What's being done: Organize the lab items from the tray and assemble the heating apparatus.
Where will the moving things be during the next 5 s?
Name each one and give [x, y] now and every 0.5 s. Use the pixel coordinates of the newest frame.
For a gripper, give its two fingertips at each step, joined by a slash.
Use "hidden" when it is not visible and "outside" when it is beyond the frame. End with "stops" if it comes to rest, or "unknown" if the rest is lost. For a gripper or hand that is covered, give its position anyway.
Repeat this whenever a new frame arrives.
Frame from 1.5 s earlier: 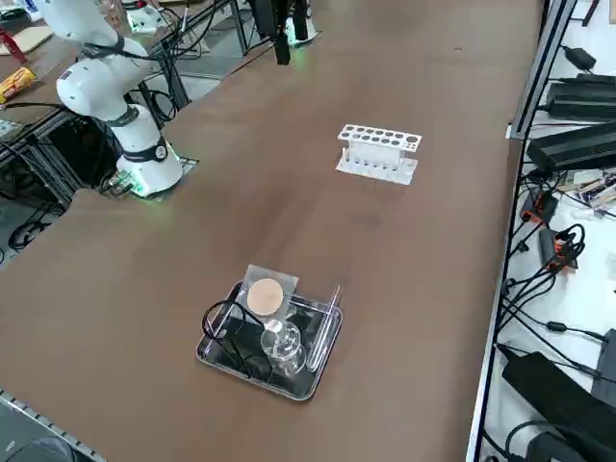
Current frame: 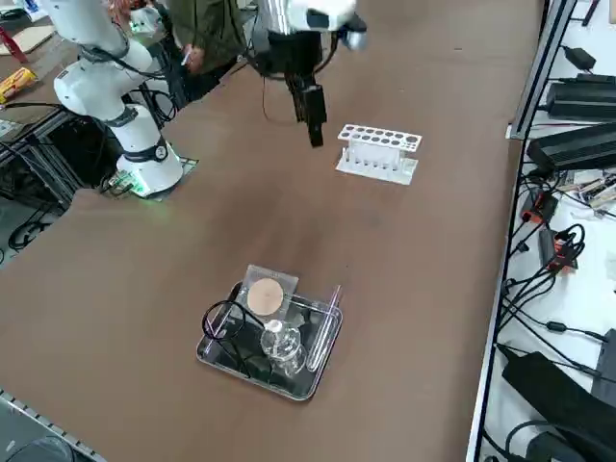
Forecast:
gripper: [316, 144]/[303, 118] [332, 191]/[305, 168] [340, 215]/[305, 197] [345, 241]/[306, 228] [346, 267]/[306, 256] [347, 279]/[309, 269] [342, 293]/[307, 284] [342, 296]/[309, 287] [343, 298]/[312, 289] [347, 296]/[318, 288] [348, 299]/[320, 291]

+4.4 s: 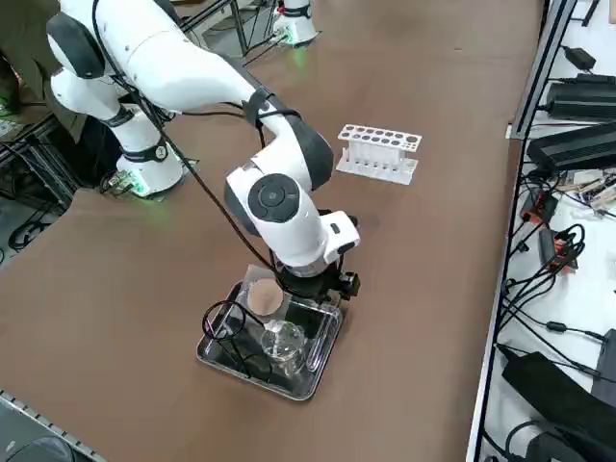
clear glass test tube: [324, 329] [324, 329] [324, 329] [324, 329] [324, 329] [324, 329] [330, 322] [335, 316] [345, 285] [354, 255] [369, 218]
gripper: [346, 297]/[317, 288] [348, 298]/[319, 290] [348, 300]/[320, 292] [348, 301]/[322, 293] [347, 301]/[324, 294] [345, 299]/[329, 295] [344, 297]/[336, 294] [355, 281]/[345, 279] [367, 245]/[357, 243] [371, 222]/[361, 220] [383, 178]/[373, 177]

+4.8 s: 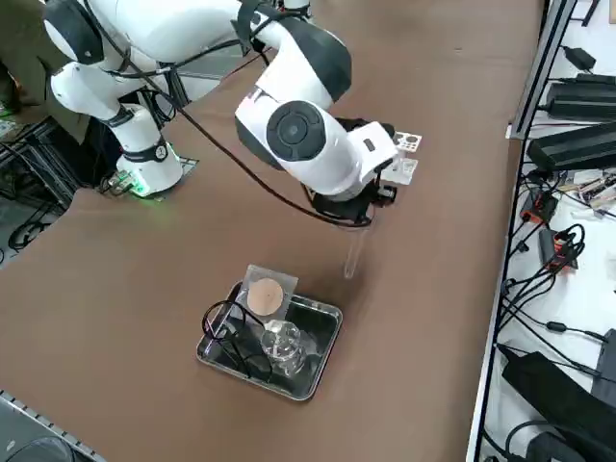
clear glass test tube: [359, 240] [379, 197] hidden hidden hidden hidden hidden hidden hidden hidden hidden
gripper: [377, 202]/[367, 200] [394, 154]/[384, 152] [413, 111]/[404, 108] [429, 87]/[420, 85] [434, 72]/[425, 70] [436, 65]/[427, 63] [444, 54]/[435, 52] [443, 64]/[435, 61] [442, 73]/[433, 70] [439, 79]/[431, 76] [437, 79]/[429, 76]

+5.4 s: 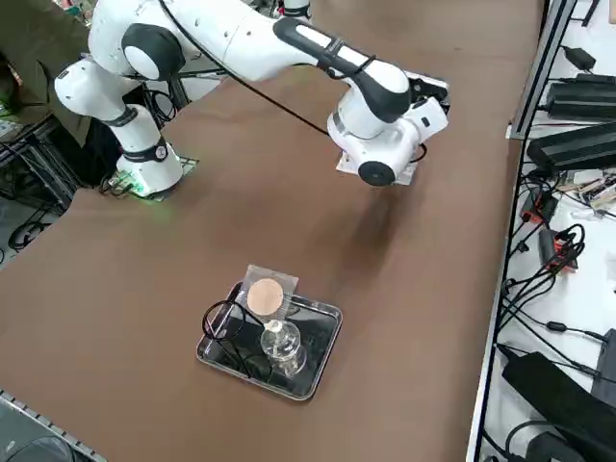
gripper: [436, 79]/[428, 76] [435, 82]/[426, 79] [433, 85]/[425, 82] [431, 87]/[423, 85] [430, 90]/[420, 88] [436, 95]/[413, 89] [442, 102]/[408, 90] [436, 107]/[402, 91] [414, 121]/[379, 100] [385, 140]/[352, 115] [348, 164]/[325, 132]

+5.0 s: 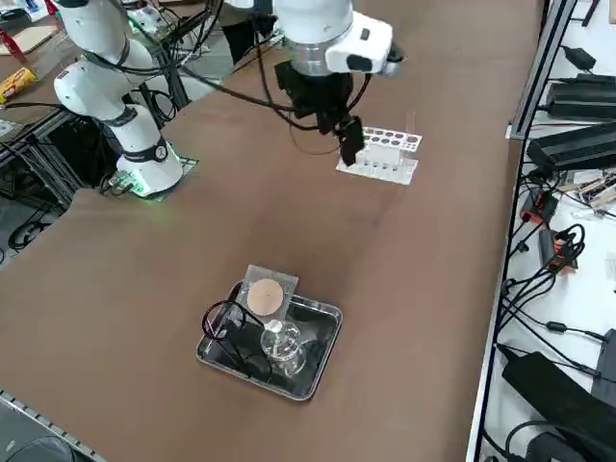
gripper: [348, 164]/[325, 132] [318, 179]/[313, 142] [293, 190]/[301, 154] [270, 255]/[287, 215] [274, 309]/[287, 268] [269, 339]/[280, 297] [271, 348]/[281, 310] [273, 348]/[282, 314] [274, 348]/[281, 317] stops

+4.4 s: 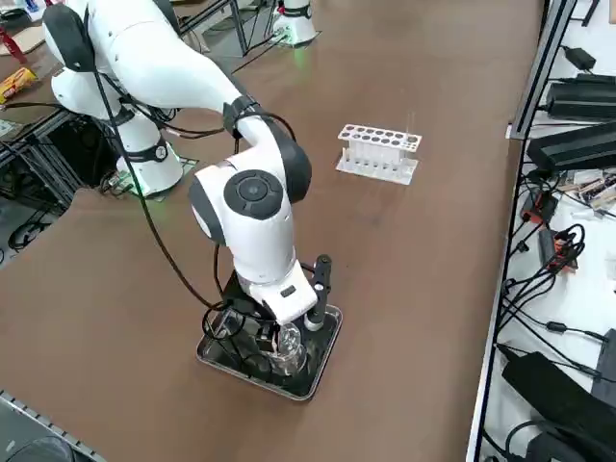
glass alcohol lamp: [282, 345] [282, 345] [282, 345] [295, 318] [313, 283] [331, 248] [339, 203] [338, 186] [328, 197] [318, 208] [313, 214]
gripper: [274, 347]/[281, 319] [274, 347]/[280, 321] [275, 344]/[280, 325] [276, 343]/[279, 328] [290, 326]/[293, 312] [324, 247]/[328, 234] [342, 180]/[348, 170] [332, 182]/[338, 174] [317, 203]/[322, 195] [310, 206]/[316, 199] [309, 211]/[317, 199]

